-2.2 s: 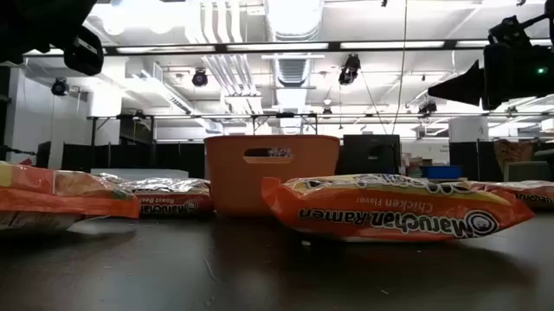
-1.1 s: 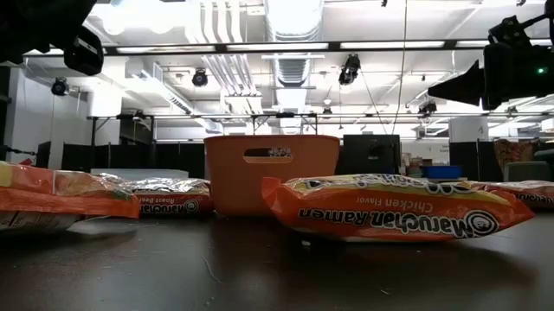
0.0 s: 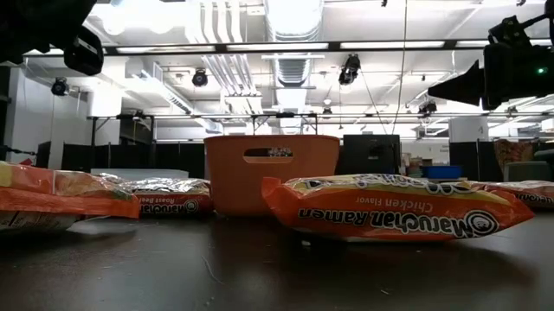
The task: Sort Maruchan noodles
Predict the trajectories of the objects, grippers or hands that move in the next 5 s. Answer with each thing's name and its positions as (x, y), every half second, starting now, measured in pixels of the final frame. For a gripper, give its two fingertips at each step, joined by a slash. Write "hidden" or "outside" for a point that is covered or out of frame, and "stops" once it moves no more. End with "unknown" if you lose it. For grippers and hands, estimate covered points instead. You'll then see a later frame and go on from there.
right gripper: (428, 90)/(428, 93) (428, 90)/(428, 93) (428, 90)/(428, 93) (428, 90)/(428, 93) (428, 90)/(428, 93) (428, 90)/(428, 93) (428, 90)/(428, 93) (428, 90)/(428, 93) (425, 63)/(425, 67) (421, 36)/(422, 41) (421, 26)/(423, 32)

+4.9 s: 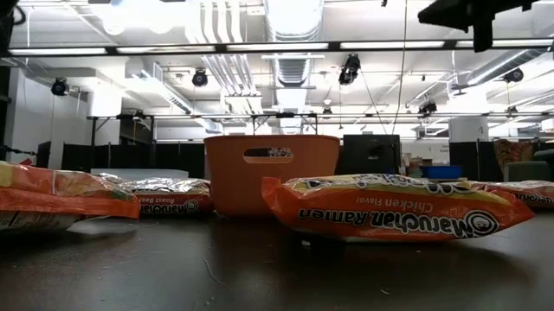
left gripper: outside outside (226, 9)/(225, 12) (229, 32)/(227, 35) (228, 35)/(226, 39) (228, 35)/(226, 39) (227, 36)/(225, 40) stops
right gripper: (418, 15)/(420, 20) (430, 73)/(434, 79) (403, 90)/(407, 94) (433, 140)/(439, 144) (410, 147)/(416, 151) (388, 147)/(398, 152) (380, 159)/(389, 163) (383, 176)/(391, 179) (389, 188)/(398, 191) (392, 192)/(401, 195) (386, 183)/(393, 186)

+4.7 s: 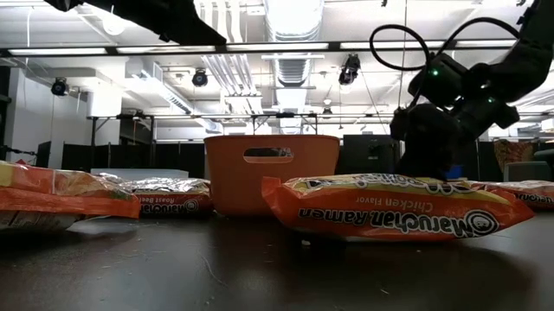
right gripper: (393, 193)/(400, 195) (382, 176)/(388, 179) (370, 137)/(374, 141) (367, 121)/(370, 126) (377, 135)/(384, 142) (380, 128)/(399, 142) (374, 132)/(405, 154) (370, 160)/(401, 179) (364, 180)/(387, 194) (363, 188)/(376, 196) (363, 190)/(370, 194)

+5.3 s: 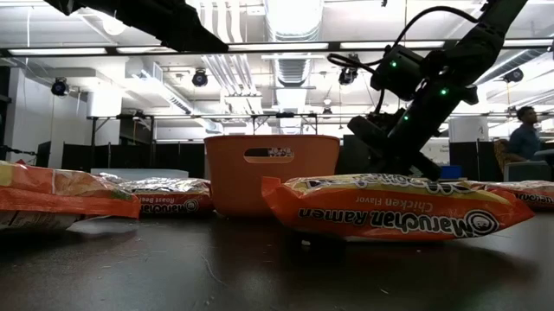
shiny reddish ramen packet: hidden (377, 183) hidden hidden hidden (367, 187) hidden hidden hidden hidden hidden
left gripper: (229, 47)/(227, 50) (229, 47)/(227, 50) (238, 47)/(236, 50) (264, 44)/(263, 48) (283, 43)/(282, 47) (284, 46)/(283, 51) (290, 42)/(288, 46) (305, 38)/(303, 42) (334, 71)/(332, 75) (345, 84)/(343, 88) (351, 91)/(349, 95)
right gripper: (363, 188)/(367, 192) (361, 150)/(366, 153) (367, 136)/(370, 141) (365, 169)/(370, 173) (364, 186)/(369, 189) (381, 166)/(386, 168) (381, 130)/(386, 134) (380, 120)/(384, 124) (390, 137)/(394, 141) (381, 163)/(386, 166) (380, 164)/(385, 168)

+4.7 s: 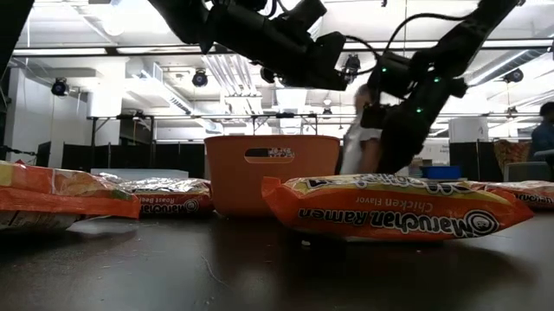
orange plastic basket: (272, 175) (272, 175) (272, 175) (272, 175) (272, 175) (272, 175) (273, 175) (282, 175) (288, 175) (288, 175) (272, 175)
left gripper: (346, 85)/(345, 89) (354, 95)/(352, 99) (367, 122)/(365, 126) (377, 165)/(374, 167) (375, 182)/(370, 183) (377, 186)/(369, 187) (379, 190)/(369, 190) (384, 190)/(372, 190) (388, 187)/(374, 187) (377, 177)/(373, 175) (346, 181)/(356, 175)
right gripper: (377, 176)/(382, 180) (383, 156)/(387, 160) (384, 142)/(388, 145) (385, 145)/(389, 148) (389, 156)/(394, 160) (384, 157)/(390, 162) (380, 158)/(388, 164) (379, 160)/(391, 167) stops

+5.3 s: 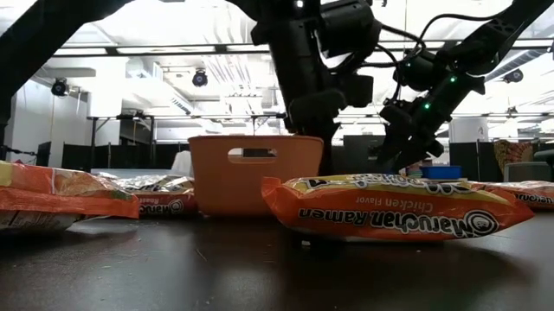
left gripper: (326, 187)/(337, 180) (354, 172)/(355, 170) (371, 177)/(365, 177) (373, 187)/(366, 186) (371, 194)/(363, 192) (369, 200)/(361, 197) (370, 195)/(363, 192) (373, 196)/(365, 193) (369, 203)/(361, 199) (364, 205)/(357, 201) (364, 205)/(357, 201)
right gripper: (378, 162)/(394, 170) (383, 163)/(399, 170) (384, 164)/(399, 171) (384, 165)/(399, 173) (386, 166)/(402, 175) (388, 167)/(405, 177) (389, 168)/(405, 177) (389, 168)/(406, 177) (390, 169)/(406, 178) (390, 171)/(407, 180) (390, 176)/(408, 184)

